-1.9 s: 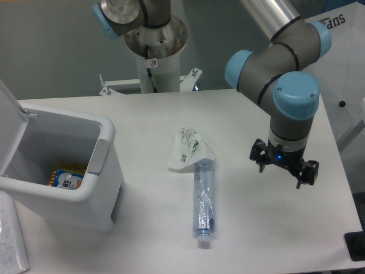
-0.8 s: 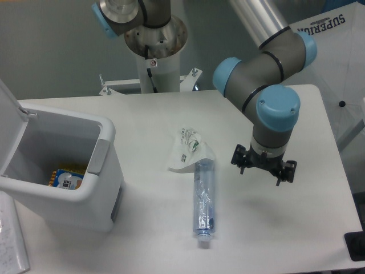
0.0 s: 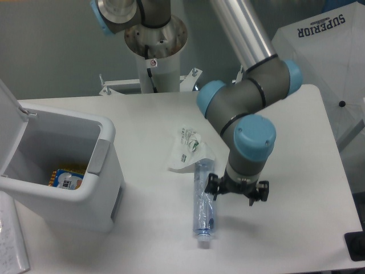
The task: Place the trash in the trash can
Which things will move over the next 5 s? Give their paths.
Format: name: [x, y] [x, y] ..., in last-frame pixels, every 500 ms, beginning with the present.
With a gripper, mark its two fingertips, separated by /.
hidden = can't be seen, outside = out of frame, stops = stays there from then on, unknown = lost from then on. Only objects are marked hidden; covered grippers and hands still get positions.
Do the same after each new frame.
clear plastic bottle: [204, 202] [204, 202] hidden hidden hidden hidden hidden [194, 207] [160, 194] [102, 160] [49, 127]
gripper: [248, 201]/[215, 196] [239, 224]/[205, 223] [227, 236]/[194, 239] [221, 237]/[189, 240] [207, 238]/[199, 238] [205, 241]/[205, 241] [215, 249]/[215, 249] [200, 237]/[200, 237] [156, 221]/[156, 221] [88, 169]/[86, 168] [20, 113]/[19, 112]

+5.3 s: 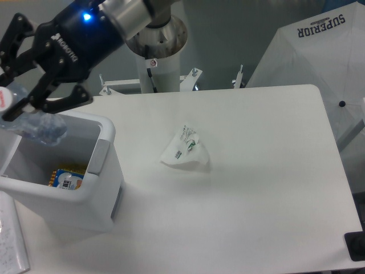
clear plastic bottle: [31, 120] [30, 128] [50, 153] [62, 168] [56, 163] stops
gripper: outside outside [13, 146]/[7, 137] [43, 159]/[12, 116] [126, 165]/[87, 127] [244, 196]/[203, 170] [245, 204]/[210, 190] [234, 188]/[202, 177] [217, 174]/[190, 162] [209, 163]/[185, 151] [196, 159]/[196, 159]

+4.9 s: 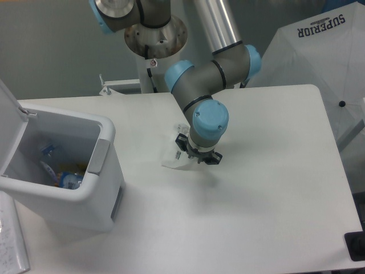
white plastic wrapper: [183, 150] [190, 155] [195, 159] [201, 162] [139, 142] [74, 135] [50, 143] [67, 161] [79, 172] stops
gripper: [195, 158]/[195, 158] [202, 161]/[202, 161] [214, 163]/[214, 163] [230, 163]/[230, 163] [174, 133]/[174, 133] [86, 139]/[86, 139] [70, 148]/[66, 145] [86, 158]/[49, 127] [140, 163]/[99, 136] [244, 166]/[202, 150] [294, 180]/[254, 172]

